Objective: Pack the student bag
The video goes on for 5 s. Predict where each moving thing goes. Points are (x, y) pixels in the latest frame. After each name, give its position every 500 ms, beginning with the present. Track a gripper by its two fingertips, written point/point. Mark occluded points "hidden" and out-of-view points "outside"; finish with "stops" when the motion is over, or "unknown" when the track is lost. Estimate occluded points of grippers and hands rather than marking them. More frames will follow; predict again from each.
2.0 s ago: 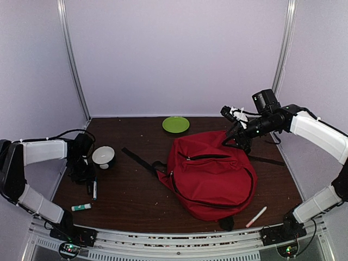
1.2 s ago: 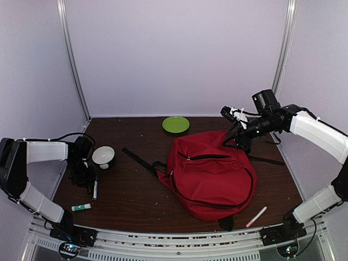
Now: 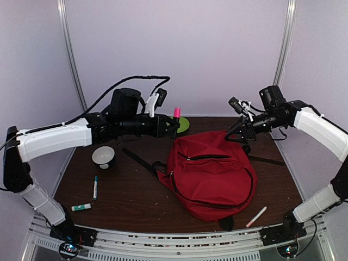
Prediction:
black highlighter with pink cap: (175, 123) (202, 128) (205, 143) (207, 148) hidden hidden hidden hidden hidden hidden hidden
left gripper: (178, 127)/(179, 125) (205, 133)/(206, 130) (206, 147)/(206, 144) (208, 155)/(207, 151) (211, 162)/(209, 158) (211, 162)/(209, 158) (214, 161)/(211, 157) (219, 161)/(216, 156) (219, 159)/(217, 155) (210, 162)/(207, 157) (200, 165)/(197, 160)
right gripper: (225, 138)/(227, 140) (232, 138)/(233, 140) (224, 150)/(229, 153) (219, 155)/(224, 157) (221, 150)/(225, 153) (221, 154)/(225, 157) (221, 155)/(224, 157) (220, 152)/(223, 153) (219, 149)/(222, 151) (217, 152)/(220, 154) (216, 156)/(218, 157)

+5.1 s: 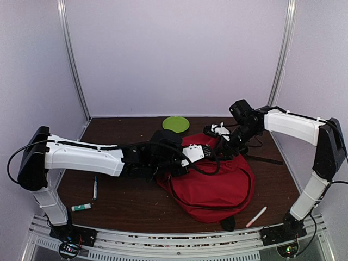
white marker with teal cap: (95, 188) (95, 188) (95, 188) (95, 188) (95, 188) (95, 188) (95, 188) (95, 188) (96, 188) (101, 184) (137, 161)
left gripper: (199, 165)/(196, 160) (204, 164)/(201, 159) (210, 162)/(206, 157) (216, 158)/(212, 152) (219, 154)/(214, 149) (192, 161)/(190, 152) (153, 169)/(157, 161) (108, 181)/(119, 181) (100, 186)/(108, 185) (99, 187)/(104, 186) (133, 168)/(137, 165)
right gripper: (215, 156)/(218, 158) (213, 151)/(216, 153) (212, 148)/(215, 149) (214, 146)/(217, 148) (215, 142)/(218, 144) (213, 144)/(216, 146) (211, 147)/(214, 149) (212, 148)/(215, 150) (213, 148)/(216, 150) (215, 148)/(217, 150) (218, 146)/(220, 148)

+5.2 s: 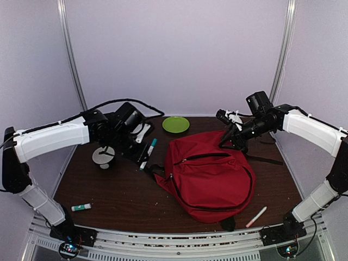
white marker with teal cap: (148, 154) (206, 152) (219, 154) (222, 156) hidden hidden hidden hidden hidden hidden hidden
left gripper: (145, 162)/(147, 158) (201, 157)/(201, 153) (215, 158)/(214, 154) (218, 160)/(216, 156) (219, 162)/(217, 157) (219, 158)/(216, 154) (215, 155)/(211, 150) (207, 152)/(204, 146) (201, 146)/(198, 140) (195, 143)/(192, 137) (192, 140)/(189, 134)
right gripper: (219, 145)/(221, 147) (231, 135)/(234, 138) (236, 133)/(237, 136) (236, 133)/(238, 135) (236, 133)/(238, 135) (236, 133)/(238, 136) (242, 141)/(247, 144) (257, 167)/(267, 174) (255, 198)/(264, 205) (253, 212)/(262, 217) (252, 215)/(260, 219)

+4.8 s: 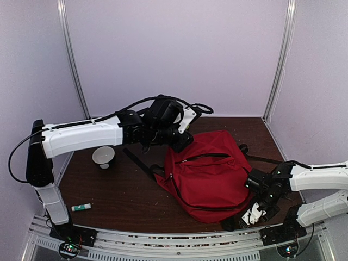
white marker with pink cap: hidden hidden (235, 179) (214, 157) (208, 155) (213, 162) hidden hidden hidden (207, 153) (207, 153)
left gripper: (192, 141)/(190, 135) (190, 139)/(188, 134) (186, 134)/(184, 129) (178, 128)/(175, 122) (167, 132)/(164, 126) (167, 133)/(164, 127) (167, 135)/(165, 129) (167, 136)/(164, 130) (153, 152)/(152, 146) (115, 190)/(125, 180) (110, 199)/(121, 192)
right gripper: (252, 214)/(261, 220) (253, 216)/(257, 219) (241, 187)/(244, 190) (216, 156)/(218, 159) (210, 154)/(211, 157) (213, 161)/(215, 164) (203, 160)/(205, 164) (198, 156)/(200, 159) (203, 155)/(206, 162) (216, 155)/(219, 167) (215, 167)/(218, 182)

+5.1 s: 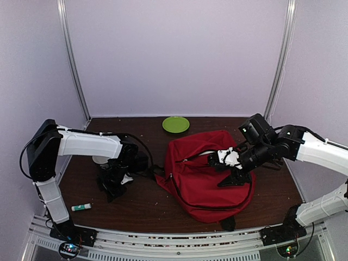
left gripper: (109, 202)/(120, 195) (87, 197)/(102, 197) (77, 200)/(93, 203) (77, 204)/(92, 207) (78, 205)/(92, 208) (79, 205)/(90, 207) (80, 202)/(92, 204) (69, 193)/(85, 188) (70, 197)/(84, 190) (76, 203)/(87, 199) (79, 203)/(85, 200)

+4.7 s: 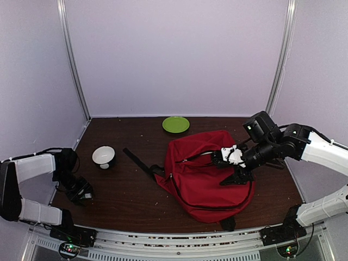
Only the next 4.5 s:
green and white glue stick: hidden (82, 191) (82, 188) (111, 157) (141, 126) (181, 139) (217, 151) hidden hidden hidden
left gripper: (79, 206)/(88, 203) (78, 195)/(83, 190) (76, 191)/(81, 186) (108, 160)/(112, 156) (142, 128)/(143, 125) (181, 141)/(181, 137) (217, 154)/(215, 149) (220, 155)/(217, 150) (219, 155)/(216, 150) (218, 154)/(214, 148)
right gripper: (218, 167)/(220, 184) (219, 169)/(221, 185) (219, 170)/(221, 186) (226, 157)/(229, 168) (232, 144)/(236, 149) (241, 141)/(244, 144) (248, 138)/(250, 140) stops

